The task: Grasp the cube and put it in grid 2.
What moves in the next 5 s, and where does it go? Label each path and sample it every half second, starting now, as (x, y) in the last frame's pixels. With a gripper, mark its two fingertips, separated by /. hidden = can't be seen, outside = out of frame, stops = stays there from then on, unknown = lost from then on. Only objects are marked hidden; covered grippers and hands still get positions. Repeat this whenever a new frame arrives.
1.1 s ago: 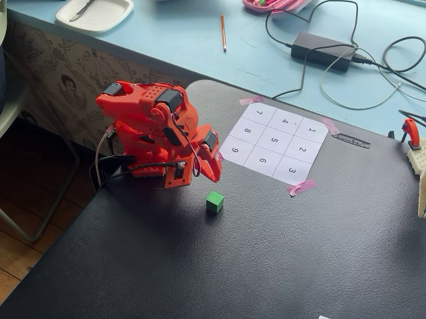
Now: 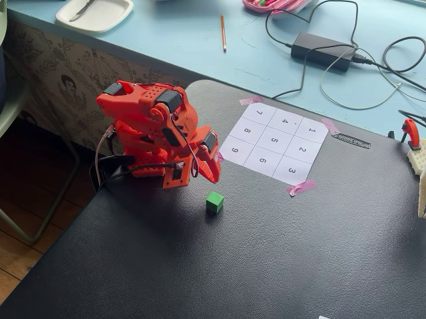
green cube: (214, 202) (214, 202) (214, 202) (214, 202) (214, 202) (214, 202) (218, 196) (228, 184) hidden hidden hidden
red robot gripper: (213, 182)/(216, 182) (213, 182)/(216, 182) (211, 180)/(220, 180) (208, 181)/(225, 183) (206, 191)/(224, 199) (204, 198)/(221, 206) (210, 195)/(225, 201) (230, 177)/(246, 182) (268, 143)/(284, 144) (286, 133)/(301, 132) (290, 146)/(306, 145)

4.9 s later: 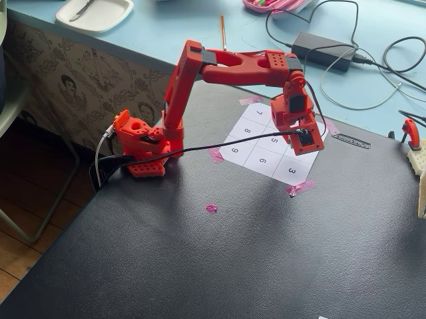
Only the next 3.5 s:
red robot gripper: (290, 144)/(306, 143) (291, 152)/(307, 150) (289, 145)/(311, 143) (288, 116)/(311, 114) (228, 132)/(247, 128) (206, 167)/(218, 167) (213, 176)/(220, 175) (217, 181)/(220, 179)

